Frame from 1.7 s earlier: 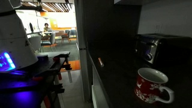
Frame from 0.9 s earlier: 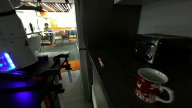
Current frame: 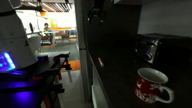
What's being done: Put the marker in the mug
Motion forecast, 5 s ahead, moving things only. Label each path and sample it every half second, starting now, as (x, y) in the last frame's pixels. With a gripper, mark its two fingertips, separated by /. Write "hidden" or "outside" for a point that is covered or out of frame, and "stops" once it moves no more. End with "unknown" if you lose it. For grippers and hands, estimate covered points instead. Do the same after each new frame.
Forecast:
orange marker: (101, 62) (101, 62) (101, 62) (101, 62) (101, 62) (101, 62) (101, 62) (102, 61) (105, 57) (115, 51) (114, 51)
gripper: (100, 26)/(90, 24) (101, 26)/(91, 25) (104, 32)/(93, 32) (102, 39)/(92, 40) (102, 50)/(92, 50) (106, 56)/(95, 55) (104, 59)/(95, 58) (102, 60)/(99, 60) (106, 55)/(104, 55) (118, 46)/(116, 46) (118, 47)/(116, 47)

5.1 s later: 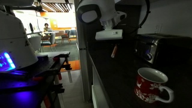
orange marker: (114, 51) (124, 52) (134, 54) (155, 51) (153, 49) (146, 48) (138, 48) (130, 49) (135, 49) (146, 49) (152, 54)
gripper: (118, 47)/(115, 47) (119, 47)/(116, 47) (140, 47)/(137, 47) (182, 33)/(175, 34) (157, 40)/(153, 40) (156, 43)/(152, 43) (135, 44)/(132, 43) (130, 44)/(128, 43) (140, 44)/(137, 43) (158, 39)/(153, 39) (179, 45)/(173, 45)

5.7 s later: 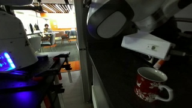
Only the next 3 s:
orange marker: (161, 61) (159, 61) (158, 61) (155, 66) (152, 71) (152, 74) (154, 76)
gripper: (177, 48)/(171, 47) (177, 50)/(171, 49) (171, 53)/(165, 52) (170, 59)/(164, 58) (167, 65)/(158, 62) (188, 46)/(159, 46) (147, 38)/(130, 39)

